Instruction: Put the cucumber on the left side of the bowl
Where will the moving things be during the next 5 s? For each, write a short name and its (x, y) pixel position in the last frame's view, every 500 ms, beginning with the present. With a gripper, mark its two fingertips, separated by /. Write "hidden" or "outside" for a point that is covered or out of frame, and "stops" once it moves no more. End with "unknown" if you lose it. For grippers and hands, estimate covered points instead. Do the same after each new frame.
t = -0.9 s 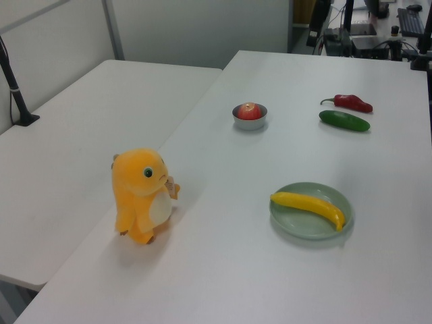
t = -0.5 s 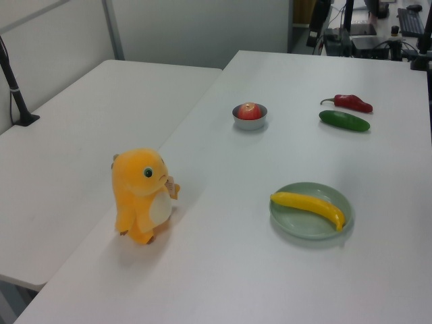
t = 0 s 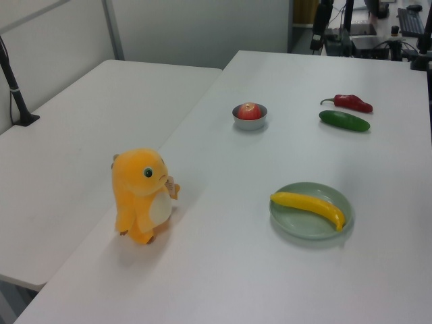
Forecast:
green cucumber: (344, 121) (344, 121) (344, 121) (344, 121) (344, 121) (344, 121) (345, 120) (342, 109) (322, 89) (291, 87) (260, 102)
gripper: (318, 41)/(313, 49) (327, 49)/(325, 58) (342, 59)/(340, 69) (344, 79)/(340, 91) (345, 97)/(339, 110) (345, 108)/(339, 120) (344, 115)/(341, 122) (343, 107)/(340, 113) (323, 80)/(319, 85) (289, 81)/(287, 86) (257, 98)/(255, 105)

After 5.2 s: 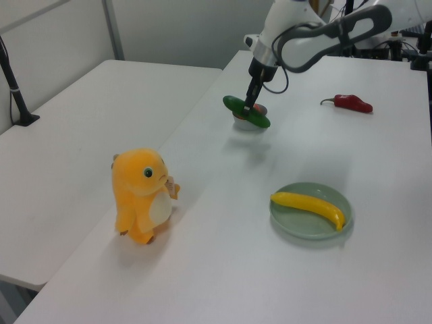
green cucumber: (246, 111) (243, 120) (245, 131) stops
gripper: (247, 106)/(245, 113) (242, 113)/(240, 120) (244, 109)/(240, 122) (247, 91)/(241, 106) (283, 51)/(279, 62) (327, 27)/(321, 34) (348, 24)/(335, 30) (341, 37)/(329, 44) (326, 47)/(318, 57) (318, 43)/(310, 53) (318, 43)/(312, 53)

